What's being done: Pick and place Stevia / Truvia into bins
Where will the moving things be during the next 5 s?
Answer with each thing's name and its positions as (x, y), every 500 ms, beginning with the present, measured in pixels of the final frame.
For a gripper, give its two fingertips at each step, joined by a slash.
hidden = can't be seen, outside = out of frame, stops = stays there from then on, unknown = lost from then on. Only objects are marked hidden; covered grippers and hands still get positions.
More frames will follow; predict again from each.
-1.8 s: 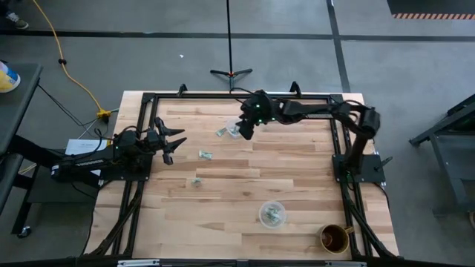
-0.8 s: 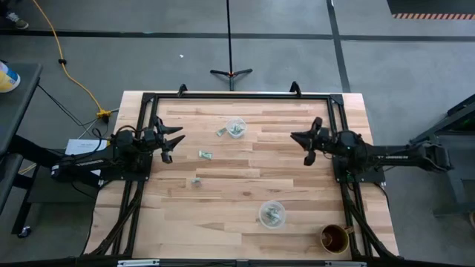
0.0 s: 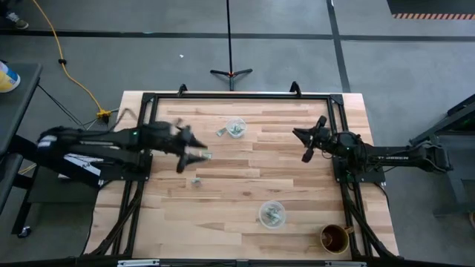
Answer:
green sweetener packet: (196, 182) hidden hidden hidden hidden hidden hidden hidden hidden (236, 131) (236, 131)
robot's left gripper: (207, 147)/(206, 159) (205, 173)/(207, 184) (197, 174)/(200, 186) (197, 172)/(200, 184) (197, 175)/(199, 186) (207, 180)/(207, 182) (231, 131)/(232, 132) (237, 122)/(238, 124) (234, 120)/(238, 131) (207, 146)/(209, 158) (205, 149)/(206, 159)

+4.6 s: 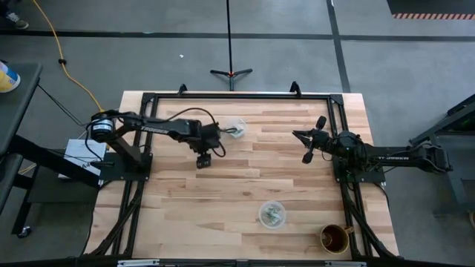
robot's left gripper: (207, 147)/(209, 159) (205, 150)/(206, 159) (209, 153)/(209, 154) (237, 127)/(237, 128) (235, 120)/(236, 124) (223, 116)/(227, 124) (224, 115)/(230, 127) (229, 113)/(234, 125) (217, 123)/(222, 135) (220, 125)/(225, 136) (221, 127)/(224, 136)
robot's right gripper: (292, 132)/(293, 132) (292, 132)/(292, 132) (292, 132)/(292, 132) (292, 132)/(292, 132) (292, 132)/(292, 132) (292, 132)/(292, 132) (293, 131)/(293, 131) (293, 131)/(293, 130) (293, 131)/(293, 131) (291, 136)/(291, 136) (292, 145)/(292, 145)

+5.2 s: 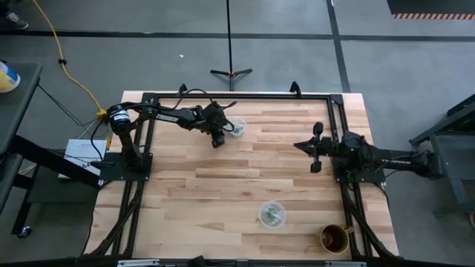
green sweetener packet: hidden hidden hidden (253, 165) (267, 194) (275, 214) stops
robot's left gripper: (221, 129)/(224, 136) (219, 135)/(220, 135) (227, 141)/(227, 142) (252, 162)/(252, 163) (268, 194)/(268, 195) (278, 219)/(278, 220) (280, 202)/(278, 213) (257, 171)/(257, 173) (214, 145)/(215, 148) (191, 142)/(191, 143) (185, 139)/(185, 140)

